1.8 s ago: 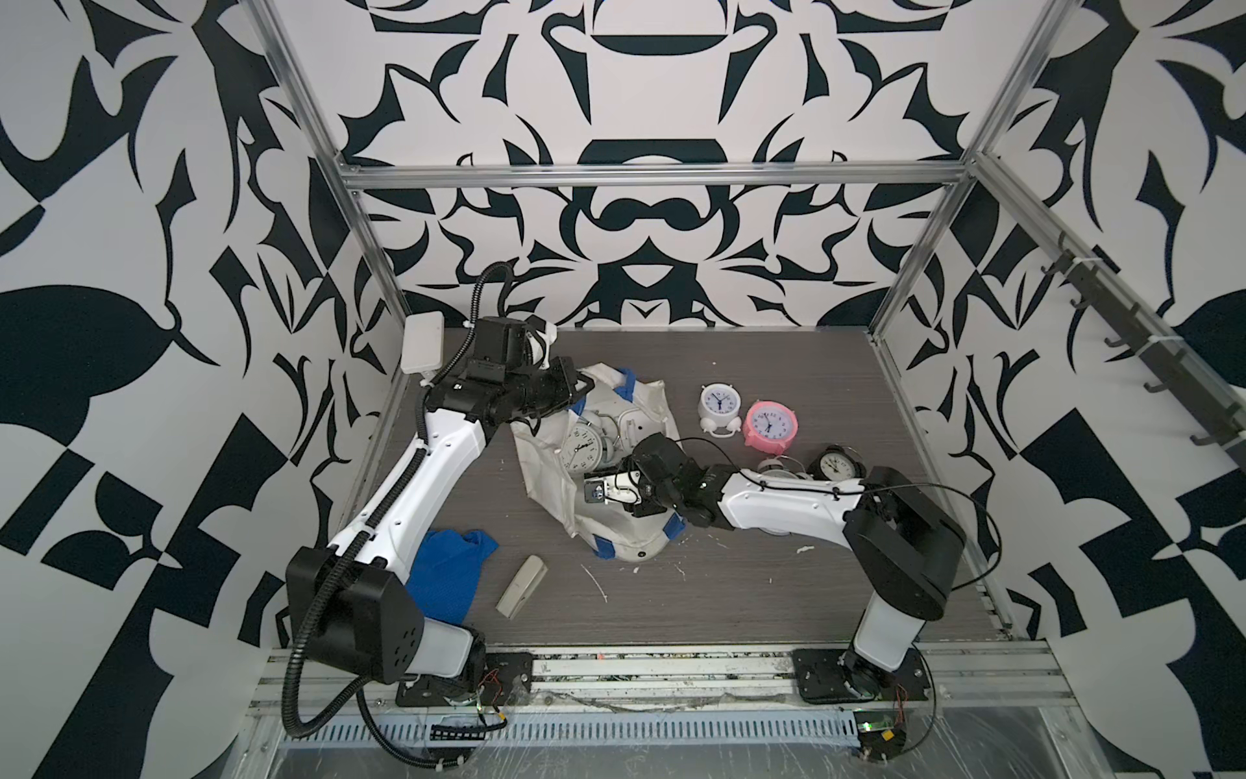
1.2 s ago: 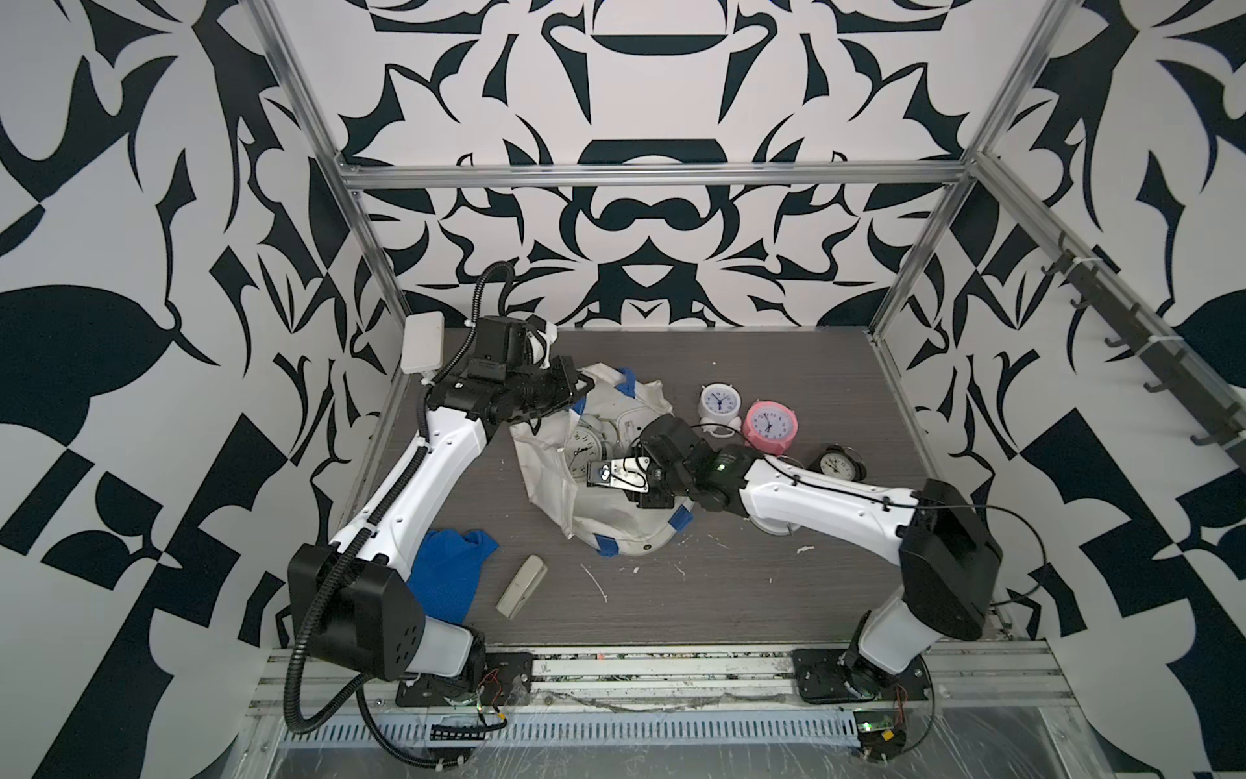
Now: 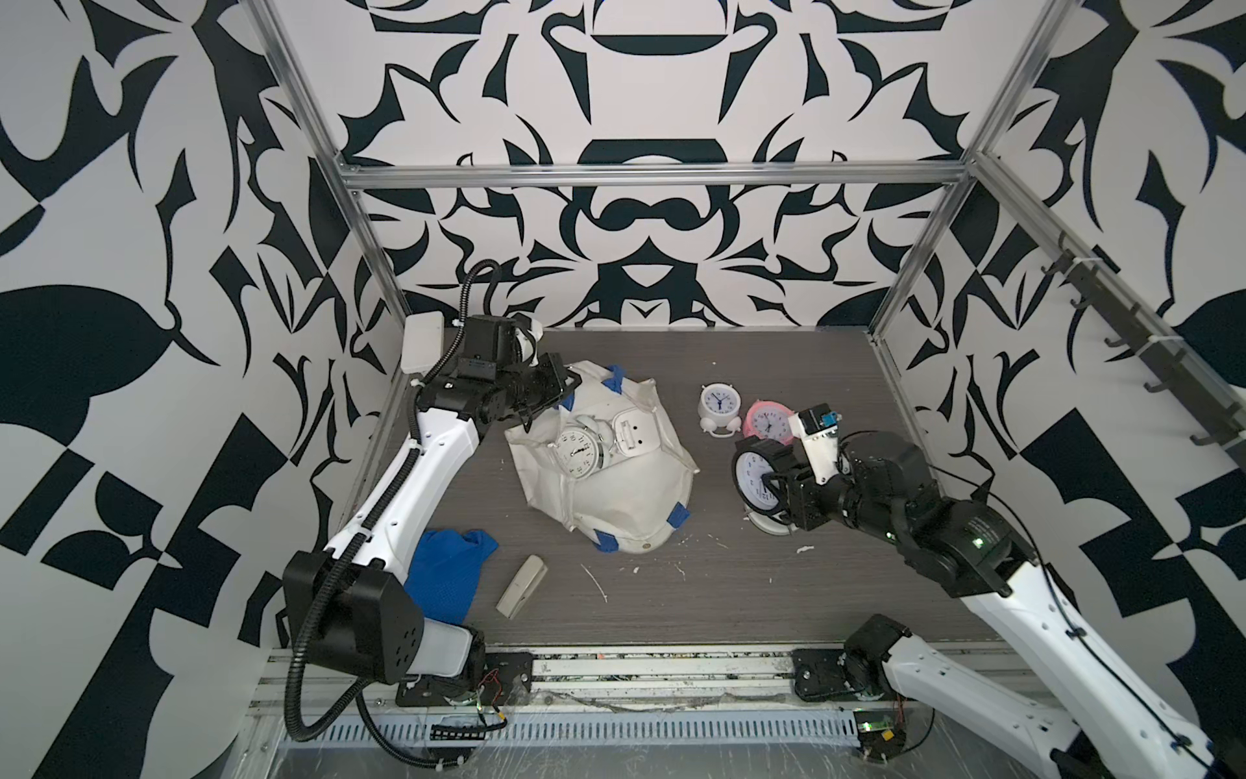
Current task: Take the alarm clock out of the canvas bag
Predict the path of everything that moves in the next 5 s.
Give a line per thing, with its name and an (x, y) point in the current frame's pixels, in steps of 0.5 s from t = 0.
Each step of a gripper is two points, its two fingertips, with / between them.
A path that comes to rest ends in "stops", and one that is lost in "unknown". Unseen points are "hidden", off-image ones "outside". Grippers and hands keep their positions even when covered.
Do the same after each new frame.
black twin-bell alarm clock: (761, 477) (716, 465) (702, 460) (699, 459) (701, 461) (705, 467) (706, 467) (709, 468) (711, 469) stops
white square alarm clock: (635, 432) (613, 427) stops
large silver-white alarm clock: (777, 499) (777, 499) (777, 499) (777, 499) (777, 499) (777, 499) (782, 502) (789, 506) (794, 510) (799, 513) (804, 516)
left gripper: (578, 376)/(578, 384) (551, 380)/(551, 388) (543, 383)/(543, 390) stops
right gripper: (765, 477)/(769, 487) (726, 456)/(728, 465) (710, 447)/(712, 457) (707, 445)/(709, 455) (708, 446)/(710, 456) (710, 450)/(712, 460) (710, 450)/(712, 460) (714, 451)/(716, 462) (716, 454)/(718, 464) stops

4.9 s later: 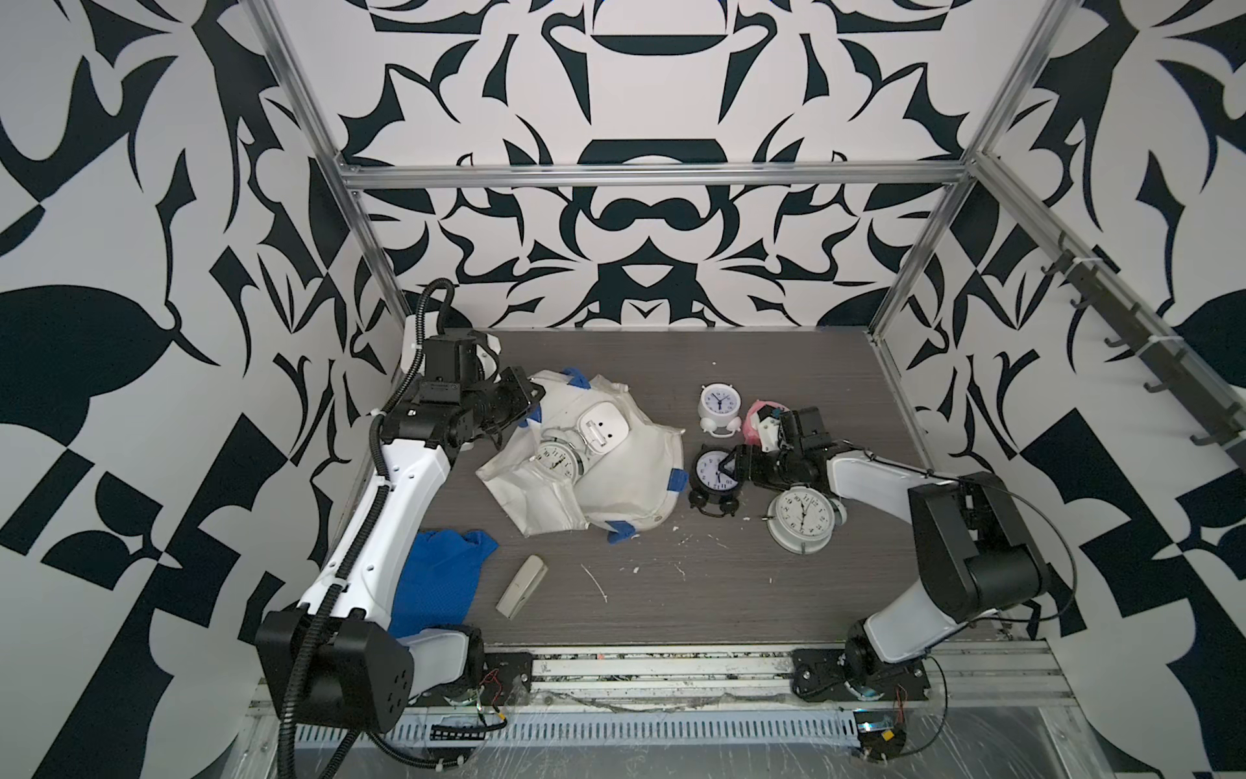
cream canvas bag with blue handles: (584, 456) (586, 456) (598, 462) (599, 466) (602, 473) stops
white twin-bell alarm clock: (559, 456) (561, 456) (574, 462) (579, 465) stops
white square alarm clock: (604, 427) (604, 427) (623, 434) (626, 439) hidden hidden hidden hidden hidden hidden hidden
left gripper: (543, 388)/(543, 393) (547, 388)/(547, 393) (570, 391)/(570, 397) (580, 393)/(580, 399) (587, 395)/(587, 401) stops
right gripper: (720, 460)/(722, 471) (738, 432)/(742, 444) (683, 464)/(699, 506) (615, 499)/(642, 529) (596, 485)/(623, 516) (591, 473)/(611, 502) (582, 457)/(598, 486) (577, 452)/(592, 479) (584, 451)/(600, 479) (601, 451)/(617, 480) (600, 454)/(618, 480)

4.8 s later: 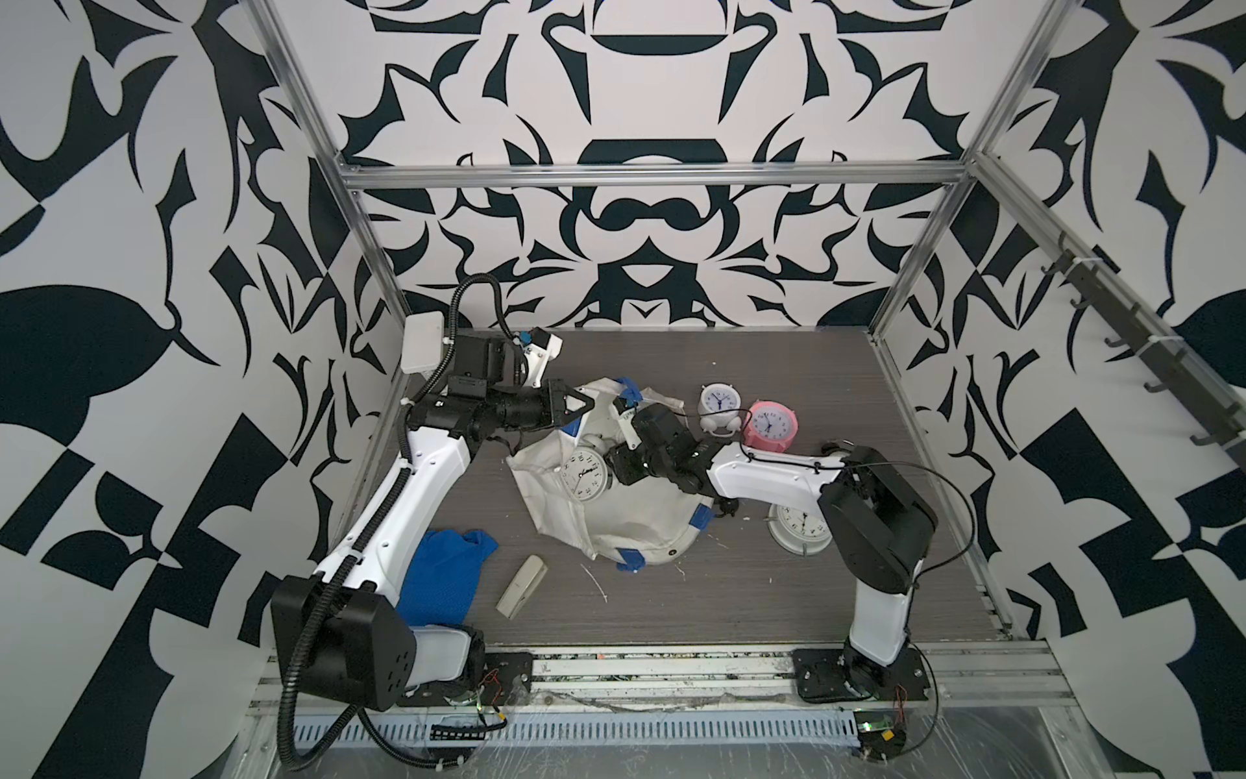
cream canvas bag with blue handles: (607, 475) (605, 473) (605, 475) (608, 474) (610, 474) (612, 474) (614, 475) (611, 473) (602, 468) (591, 456) (581, 455)
white twin-bell alarm clock: (588, 471) (580, 473) (582, 473) (585, 472) (587, 472) (590, 469) (592, 466) (596, 461) (601, 458) (642, 441) (713, 403)
left gripper: (594, 401)/(594, 407) (592, 401)/(592, 407) (594, 401)/(594, 407) (596, 402)/(596, 408) (597, 403)/(597, 409) (598, 402)/(598, 408) (598, 400)/(598, 406) (593, 398)/(593, 404) (583, 394)/(583, 399) (564, 390)/(564, 396) (544, 392)/(544, 399)
right gripper: (604, 454)/(621, 481) (594, 456)/(611, 477) (596, 456)/(611, 477) (598, 452)/(612, 475) (601, 449)/(613, 474) (609, 448)/(619, 471) (619, 449)/(628, 468) (629, 447)/(636, 461) (638, 443)/(644, 454) (685, 430)/(689, 441) (754, 400)/(757, 410)

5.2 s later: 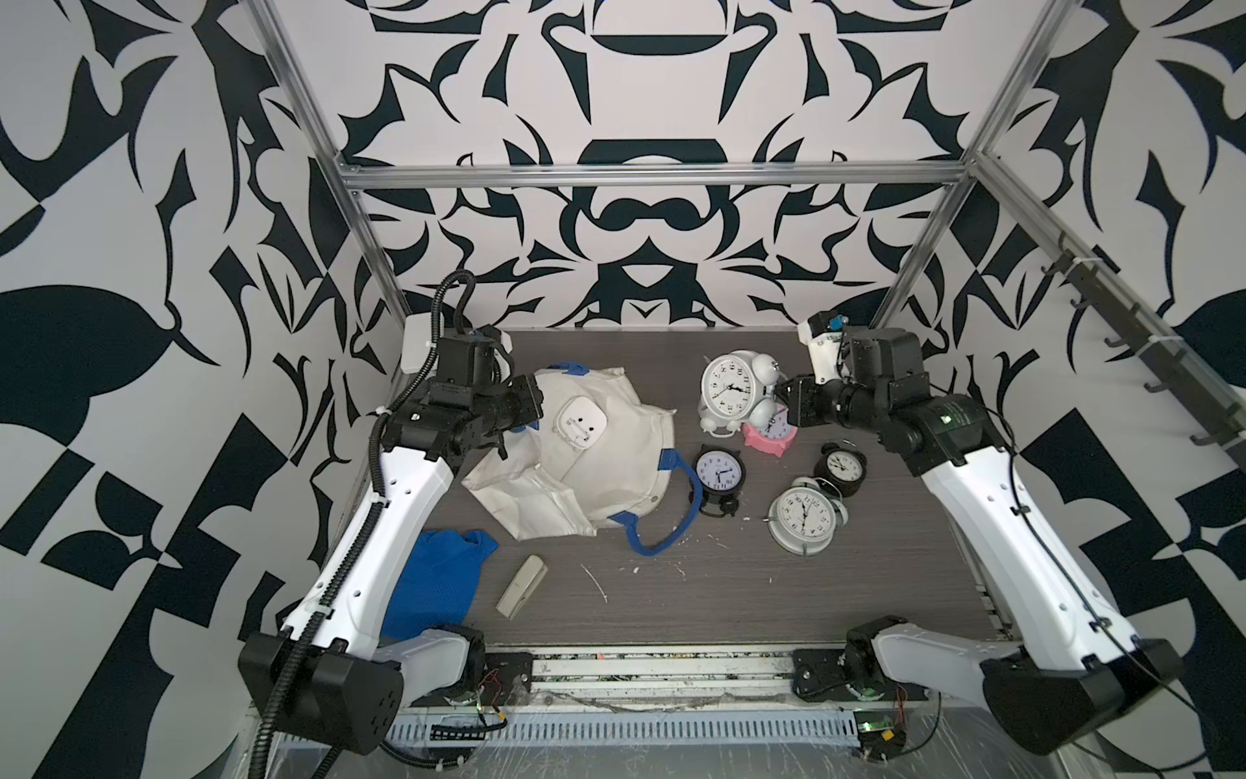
white twin-bell alarm clock: (738, 388) (707, 383) (676, 379) (661, 386) (660, 394) (659, 398) stops
left gripper: (539, 393)/(539, 401) (541, 395)/(541, 403) (542, 397)/(542, 404) (543, 397)/(543, 405) (544, 397)/(544, 405) (545, 397)/(545, 405) (545, 397)/(545, 405) (547, 398)/(547, 405) (552, 399)/(552, 405) (558, 399)/(558, 405) (564, 399)/(564, 405)
right gripper: (777, 388)/(779, 397) (741, 381)/(743, 390) (705, 375)/(707, 383) (689, 384)/(690, 391) (686, 396)/(688, 404) (686, 403)/(689, 410) (688, 406)/(696, 417) (674, 417)/(690, 436) (635, 441)/(662, 470) (594, 463)/(617, 494) (577, 464)/(596, 493)

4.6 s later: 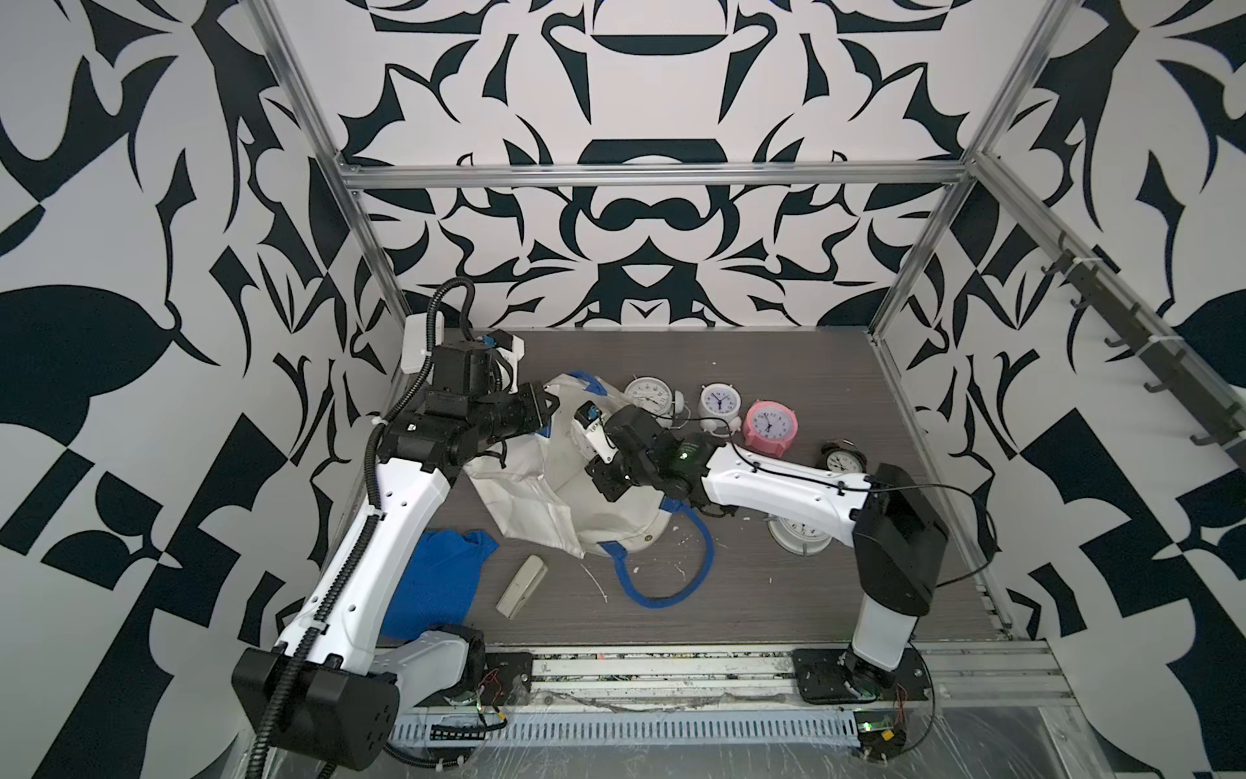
cream canvas bag with blue handles: (572, 469) (579, 469) (582, 469) (585, 468) (587, 469) (587, 470) (588, 471) (592, 479) (586, 479) (594, 481) (600, 483)
left gripper: (559, 399)/(559, 405) (565, 399)/(565, 405) (569, 400)/(569, 406) (572, 401)/(572, 407) (573, 402)/(573, 408) (574, 404)/(574, 410) (574, 405)/(574, 411) (578, 425)/(578, 430) (580, 427)/(580, 432) stops
right gripper: (586, 467)/(607, 499) (575, 463)/(593, 492) (576, 453)/(591, 481) (579, 442)/(593, 470) (576, 443)/(591, 470) (570, 448)/(588, 472) (565, 452)/(584, 475) (572, 456)/(586, 479) (572, 458)/(586, 481) (584, 448)/(598, 473) (582, 458)/(601, 480)

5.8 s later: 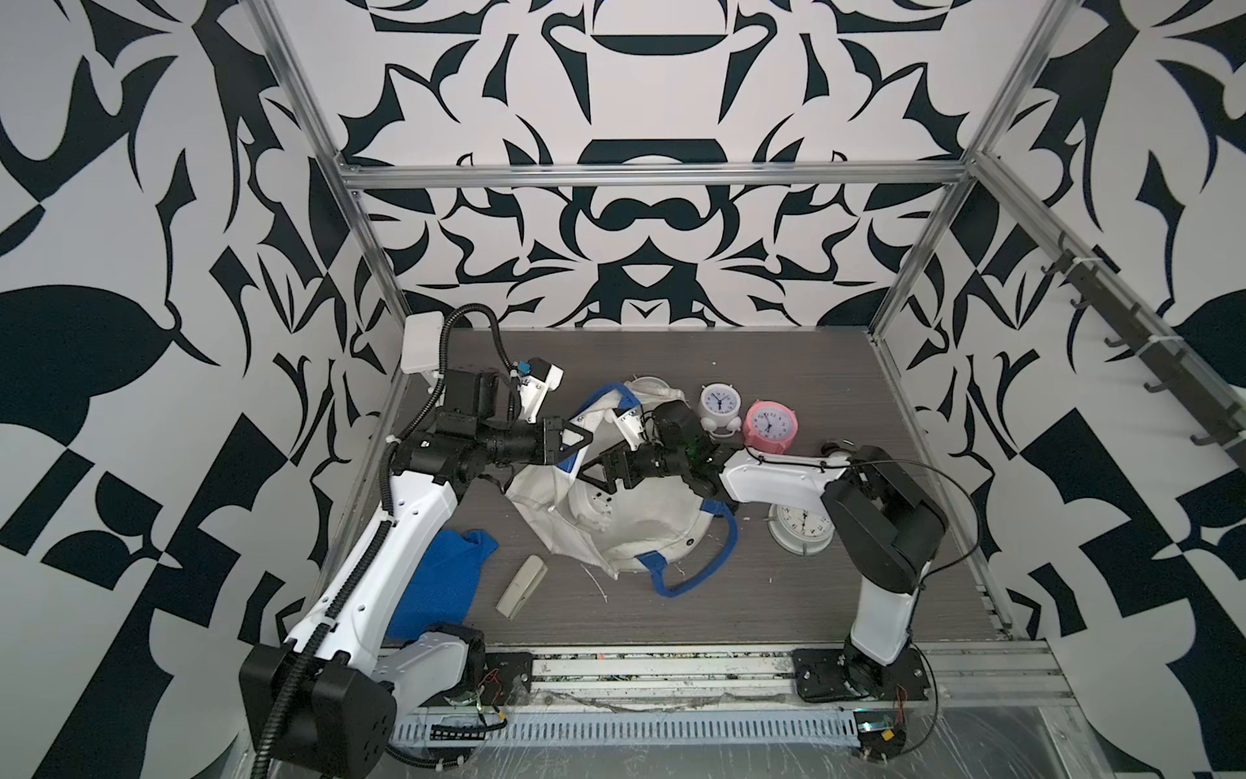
cream canvas bag with blue handles: (609, 485) (616, 483) (617, 485) (616, 477) (623, 455) (626, 459) (626, 465) (617, 467) (608, 471) (604, 474) (601, 478)
white square alarm clock: (592, 497) (587, 504) (593, 500) (592, 497) (592, 472) (601, 471) (605, 478) (602, 481) (597, 481) stops
left gripper: (592, 434)/(592, 440) (594, 440)/(594, 446) (595, 455)/(595, 461) (593, 428)/(593, 434) (597, 399)/(597, 405) (600, 402)/(600, 408) (602, 409)/(602, 415) stops
right gripper: (578, 473)/(607, 491) (593, 478)/(624, 501) (610, 503)/(638, 531) (607, 502)/(637, 533) (604, 510)/(635, 538) (597, 484)/(622, 510) (586, 476)/(607, 498) (575, 482)/(598, 501) (571, 484)/(593, 501) stops

